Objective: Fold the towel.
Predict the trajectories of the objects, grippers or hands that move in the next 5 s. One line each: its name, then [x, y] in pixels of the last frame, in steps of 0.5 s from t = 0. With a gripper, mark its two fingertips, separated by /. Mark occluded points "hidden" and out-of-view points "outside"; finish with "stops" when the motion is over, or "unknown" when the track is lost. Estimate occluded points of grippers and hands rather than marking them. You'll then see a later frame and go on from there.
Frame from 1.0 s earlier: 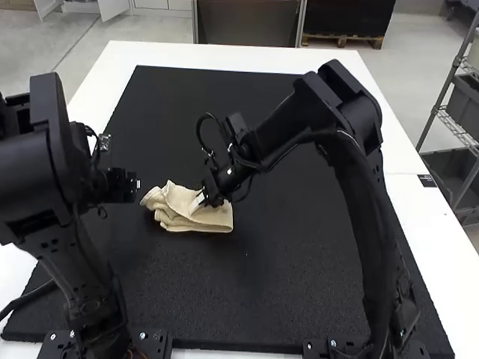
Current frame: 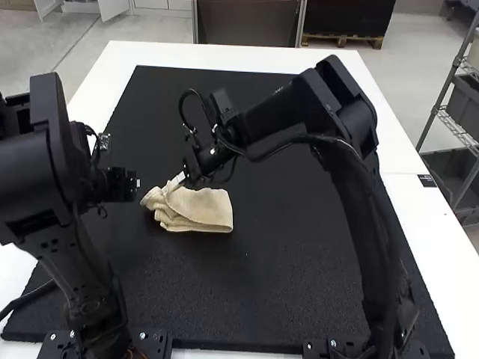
robot's left gripper: [107, 183]/[137, 180] [106, 181]/[137, 178] [106, 181]/[137, 177] [105, 177]/[136, 174] [105, 178]/[136, 174] [106, 174]/[137, 171] [125, 135]/[156, 136] [114, 97]/[149, 99] [97, 92]/[137, 94] [82, 88]/[129, 91] [76, 81]/[126, 85]
robot's right gripper: [169, 186]/[169, 186] [167, 201]/[167, 201] [165, 211]/[165, 211] [165, 214]/[165, 214] [168, 194]/[168, 194] [192, 122]/[192, 122] [251, 80]/[251, 80] [279, 78]/[298, 75] [320, 80]/[348, 77] [344, 88]/[380, 79] [364, 105]/[409, 91]

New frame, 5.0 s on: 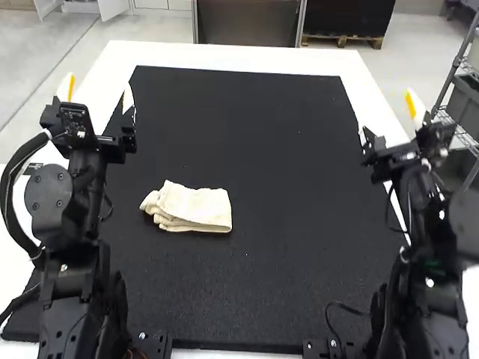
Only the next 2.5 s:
robot's left gripper: [76, 81]/[126, 85] [103, 113]/[146, 120] [119, 146]/[156, 154] [103, 154]/[142, 152] [96, 156]/[136, 151] unknown
robot's right gripper: [364, 105]/[409, 91] [353, 146]/[390, 140] [345, 173]/[379, 166] [368, 165]/[405, 170] [355, 161]/[391, 164] unknown

